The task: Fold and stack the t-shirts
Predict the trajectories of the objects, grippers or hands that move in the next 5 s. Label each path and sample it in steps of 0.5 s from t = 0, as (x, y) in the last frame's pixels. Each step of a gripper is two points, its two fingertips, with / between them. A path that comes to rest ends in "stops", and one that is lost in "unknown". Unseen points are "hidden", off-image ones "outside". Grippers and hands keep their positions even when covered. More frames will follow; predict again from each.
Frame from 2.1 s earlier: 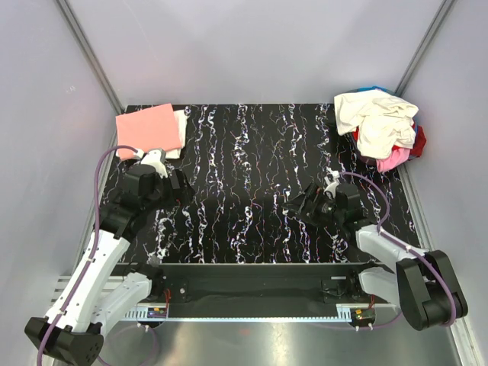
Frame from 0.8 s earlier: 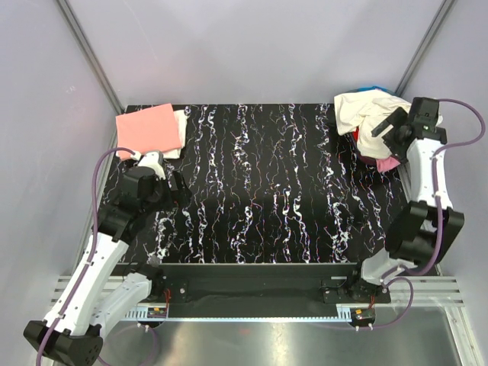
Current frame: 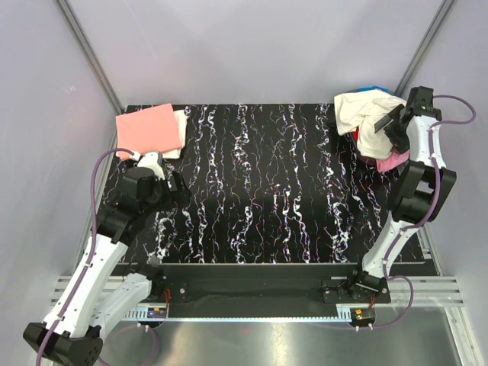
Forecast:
cream t-shirt: (376, 120) (368, 126) (350, 147) (332, 169) (329, 172) (329, 172) (328, 172) (324, 173) (295, 175) (299, 187) (337, 200)
robot's left gripper: (163, 196)/(190, 193) (164, 196)/(191, 193) (164, 196)/(191, 193) (163, 196)/(190, 193) (163, 196)/(190, 193) (163, 196)/(190, 193) (163, 196)/(190, 193) (163, 196)/(190, 193) (157, 196)/(185, 192) (158, 197)/(185, 192) (219, 206)/(242, 206)
robot's right gripper: (377, 133)/(392, 150) (383, 146)/(383, 146) (352, 96)/(352, 96) (369, 154)/(385, 176) (309, 185)/(327, 200) (270, 201)/(289, 206) (279, 210)/(285, 211) (277, 211)/(277, 211) (221, 226)/(221, 226) (323, 205)/(323, 205) (398, 142)/(398, 142)

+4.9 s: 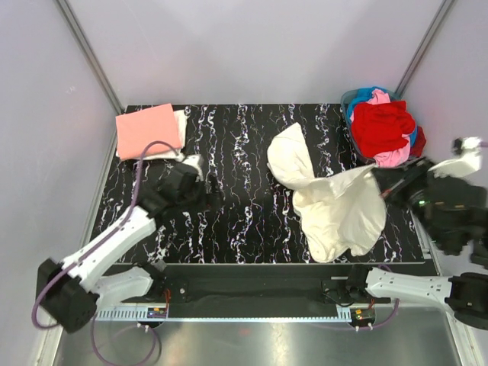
cream t-shirt: (329, 201) (358, 195) (358, 194) (361, 194) (363, 194) (327, 186) (301, 184) (288, 195) (276, 206) (273, 209) (273, 209)
robot's left gripper: (200, 204)/(224, 202) (269, 204)/(292, 209) (301, 224)/(322, 235) (299, 205)/(321, 219) (323, 208)/(323, 208) (279, 173)/(279, 173) (240, 156)/(246, 158) (218, 176)/(232, 178) (224, 192)/(232, 192) (221, 189)/(229, 189) (220, 188)/(228, 188)
robot's right gripper: (372, 167)/(372, 167) (405, 101)/(405, 101) (399, 110)/(399, 110) (405, 113)/(405, 113) (413, 119)/(413, 119) (420, 129)/(420, 129) (372, 157)/(372, 157) (353, 171)/(353, 171) (348, 178)/(348, 178) (340, 185)/(340, 185) (338, 189)/(338, 189)

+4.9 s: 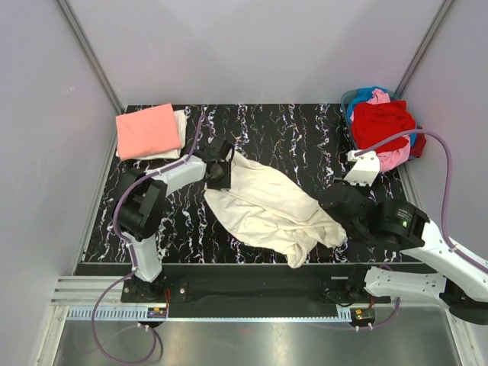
cream t-shirt: (273, 209) (273, 209) (272, 207) (277, 210) (267, 223) (262, 214) (256, 204) (258, 199) stops
robot's left gripper: (220, 188)/(228, 188) (224, 188)/(226, 188) (225, 171)/(225, 171) (185, 153)/(185, 153) (97, 190)/(97, 190) (103, 166)/(103, 166) (180, 116)/(185, 115) (155, 138)/(181, 132) (169, 209)/(190, 201) (175, 213)/(191, 205) (175, 215)/(190, 206)
robot's right gripper: (338, 188)/(338, 188) (337, 190)/(337, 190) (337, 191)/(337, 191) (405, 170)/(405, 170) (477, 172)/(477, 172) outside (286, 100)/(305, 94) (291, 113)/(317, 110) (303, 147)/(314, 146) (298, 152)/(308, 152) (303, 154)/(303, 154)

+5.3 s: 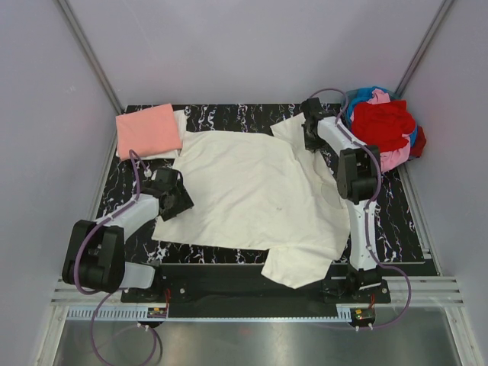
cream t-shirt: (258, 198) (263, 195) (263, 195) (264, 193) (267, 188) stops
robot's left gripper: (175, 214)/(190, 206) (175, 214)/(189, 206) (174, 214)/(189, 206) (173, 213)/(190, 203) (173, 212)/(189, 202) (169, 227)/(185, 216) (169, 245)/(182, 235) (172, 239)/(175, 237) (174, 234)/(174, 234) stops
robot's right gripper: (315, 151)/(315, 151) (334, 130)/(349, 134) (312, 136)/(329, 141) (303, 171)/(319, 175) (303, 151)/(319, 153) (310, 141)/(328, 145) (298, 199)/(316, 203) (291, 224)/(311, 227) (294, 262)/(310, 262) (297, 264)/(309, 264) (300, 255)/(300, 255)

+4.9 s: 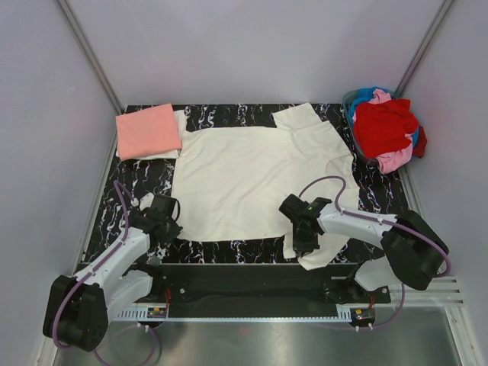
cream t-shirt: (268, 185) (267, 182) (266, 178) (267, 170) (266, 168) stops
robot's left gripper: (175, 233)/(175, 233) (181, 232)/(181, 232) (180, 213)/(180, 213) (170, 201)/(170, 201) (172, 198)/(172, 198) (175, 186)/(175, 186) (164, 184)/(180, 176) (163, 216)/(180, 205) (170, 212)/(184, 202) stops
robot's right gripper: (300, 255)/(300, 255) (306, 256)/(306, 256) (311, 226)/(311, 226) (318, 192)/(318, 192) (319, 179)/(319, 179) (321, 173)/(321, 173) (316, 158)/(337, 153) (324, 178)/(348, 180) (323, 180)/(337, 183) (327, 180)/(329, 181) (335, 162)/(335, 162)

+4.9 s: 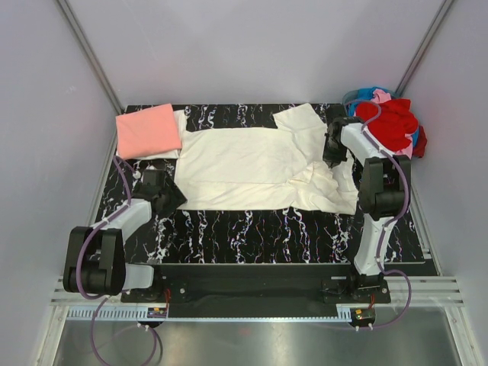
cream t-shirt: (266, 165) (267, 164) (267, 162) (267, 162) (267, 162) (267, 162) (266, 164) (266, 173) (268, 181) (269, 189) (269, 190)
robot's left gripper: (172, 210)/(185, 201) (173, 209)/(185, 200) (172, 210)/(185, 201) (173, 215)/(185, 205) (181, 205)/(181, 205) (179, 206)/(179, 206) (170, 207)/(170, 207) (168, 215)/(168, 215) (170, 222)/(170, 222) (162, 235)/(174, 220) (151, 205)/(171, 193)
robot's right gripper: (331, 167)/(331, 167) (334, 159)/(334, 159) (322, 154)/(344, 155) (337, 161)/(361, 171) (352, 195)/(364, 213) (350, 200)/(353, 207) (360, 195)/(360, 195) (361, 207)/(361, 207) (368, 216)/(368, 216) (367, 204)/(375, 229) (354, 133)/(369, 152)

